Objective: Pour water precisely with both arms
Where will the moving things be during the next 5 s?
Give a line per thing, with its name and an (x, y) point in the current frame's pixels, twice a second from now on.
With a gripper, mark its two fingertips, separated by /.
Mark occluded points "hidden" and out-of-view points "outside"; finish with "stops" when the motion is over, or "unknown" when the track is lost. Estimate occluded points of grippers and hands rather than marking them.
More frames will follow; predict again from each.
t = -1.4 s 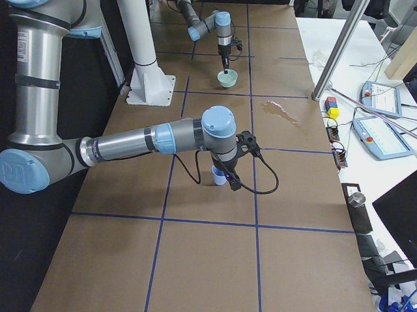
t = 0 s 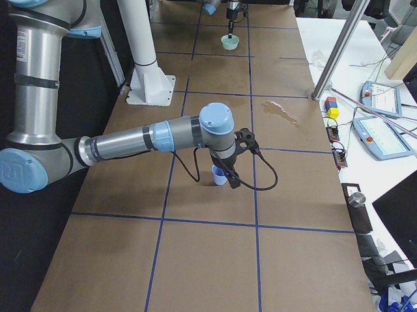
robot's left gripper: (231, 39)/(231, 39) (233, 33)/(233, 33) (231, 31)/(231, 31) (229, 31)/(229, 31) (229, 31)/(229, 32) (228, 32)/(228, 32) (228, 32)/(228, 32) (231, 28)/(230, 30) (238, 7)/(237, 11) outside/(234, 3) outside
robot's right gripper: (223, 165)/(234, 185) (223, 164)/(234, 184) (223, 163)/(234, 183) (223, 163)/(234, 183) (223, 163)/(234, 183) (223, 163)/(234, 183) (223, 163)/(234, 183) (223, 163)/(233, 183) (220, 165)/(230, 185) (208, 175)/(213, 197) (198, 186)/(202, 208)

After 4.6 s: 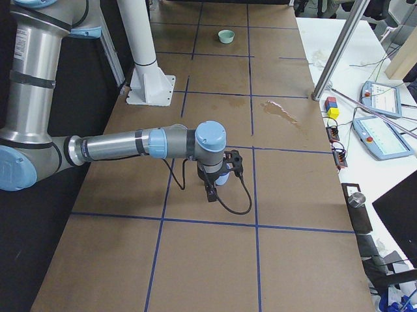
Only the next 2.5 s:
robot's left gripper: outside/(233, 3) outside outside outside stops
robot's right gripper: (206, 178)/(209, 200) (198, 187)/(202, 209) (199, 190)/(203, 212) stops

